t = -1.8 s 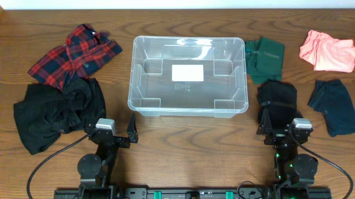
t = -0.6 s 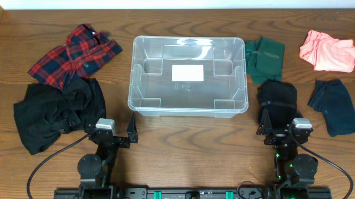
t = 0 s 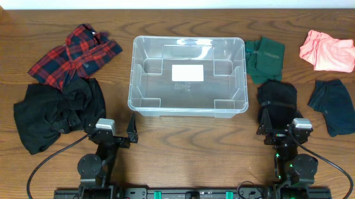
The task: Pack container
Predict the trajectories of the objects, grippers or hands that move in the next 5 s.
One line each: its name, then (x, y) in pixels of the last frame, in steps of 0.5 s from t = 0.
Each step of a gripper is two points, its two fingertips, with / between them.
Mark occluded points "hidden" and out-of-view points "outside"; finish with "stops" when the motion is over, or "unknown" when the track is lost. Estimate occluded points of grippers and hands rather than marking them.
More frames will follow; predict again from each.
folded green garment: (265, 60) (265, 60) (265, 60) (265, 60) (265, 60) (265, 60) (265, 60) (265, 60) (264, 60) (258, 57) (231, 41)
robot's right gripper: (265, 109)/(295, 111) (265, 109)/(295, 111) (265, 109)/(295, 111) (269, 91)/(301, 90) (274, 39)/(303, 40) (291, 42)/(310, 46) (278, 60)/(291, 65) (276, 57)/(285, 64) (272, 61)/(273, 62) (282, 54)/(282, 54) (295, 25)/(295, 25)

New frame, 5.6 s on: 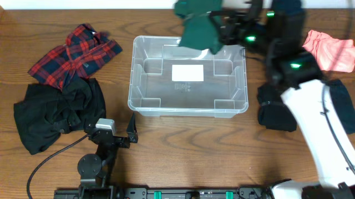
folded green garment: (200, 22) (163, 46) (160, 58) (165, 62) (166, 62) (165, 61) (164, 59) (159, 53) (161, 59) (170, 69) (177, 77)
robot's right gripper: (206, 16)/(207, 16) (161, 40)/(161, 40) (152, 42)/(169, 52) (151, 48)/(174, 53) (174, 53)/(200, 47) (172, 66)/(191, 56) (176, 64)/(176, 64) (167, 59)/(168, 59) (163, 58)/(168, 61) (156, 59)/(175, 64) (187, 68)/(189, 67)

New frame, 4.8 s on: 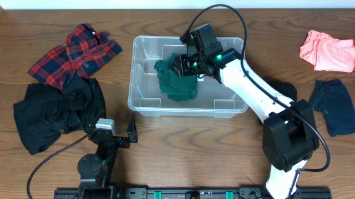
folded green garment: (177, 77) (177, 77) (174, 77) (171, 77) (168, 77) (168, 77) (168, 77) (165, 77) (162, 78) stops
robot's right gripper: (174, 67)/(184, 66) (197, 67)/(197, 67) (199, 75)/(199, 75) (187, 75)/(187, 75) (183, 73)/(184, 73) (192, 73)/(193, 73) (192, 75)/(192, 74) (182, 70)/(183, 70) (179, 71)/(200, 68) (247, 24)/(276, 29) (325, 43)/(346, 58)

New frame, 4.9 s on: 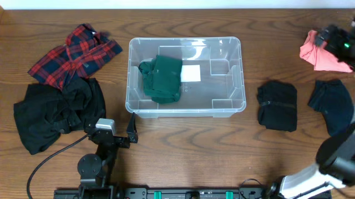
pink garment: (327, 52) (327, 52) (327, 52) (327, 52) (326, 51) (326, 46) (305, 31) (245, 25) (203, 43) (192, 61) (196, 69)
robot's right gripper: (320, 36)/(343, 51) (344, 56)/outside (347, 64)/outside (338, 56)/(347, 75) (342, 64)/(344, 68) (337, 60)/(337, 60) (327, 16)/(327, 16) (258, 7)/(259, 7) (214, 37)/(214, 37) (198, 53)/(198, 53) (196, 56)/(197, 56)

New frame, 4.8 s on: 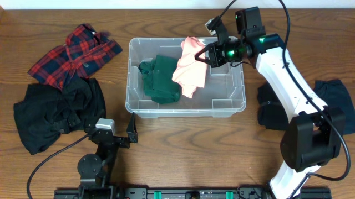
pink garment: (191, 67) (202, 71) (209, 74) (209, 74) (207, 75) (206, 76) (206, 75) (207, 72) stops
robot's right gripper: (197, 56)/(197, 56) (197, 58)/(203, 55) (222, 49)/(227, 48) (205, 58)/(205, 58) (213, 66)/(213, 66) (214, 66)/(214, 66) (217, 60)/(217, 60) (218, 57)/(220, 57) (279, 66)/(306, 74) (301, 89)/(319, 103) (288, 103)/(303, 115)

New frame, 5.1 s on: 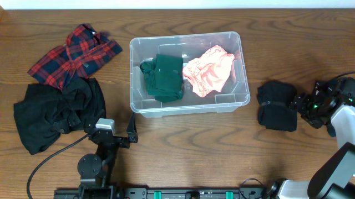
folded black garment with tape band: (277, 106) (277, 104) (276, 103) (305, 77) (268, 62) (197, 56) (172, 71) (162, 81) (163, 84) stops
robot's right gripper: (288, 103)/(302, 115) (283, 107)/(290, 113) (287, 106)/(288, 107) (318, 80)/(319, 81) (277, 64)/(278, 64) (208, 58)/(208, 58) (178, 72)/(179, 73) (163, 74)/(178, 87) (165, 71)/(187, 80) (271, 70)/(296, 87) (341, 92)/outside

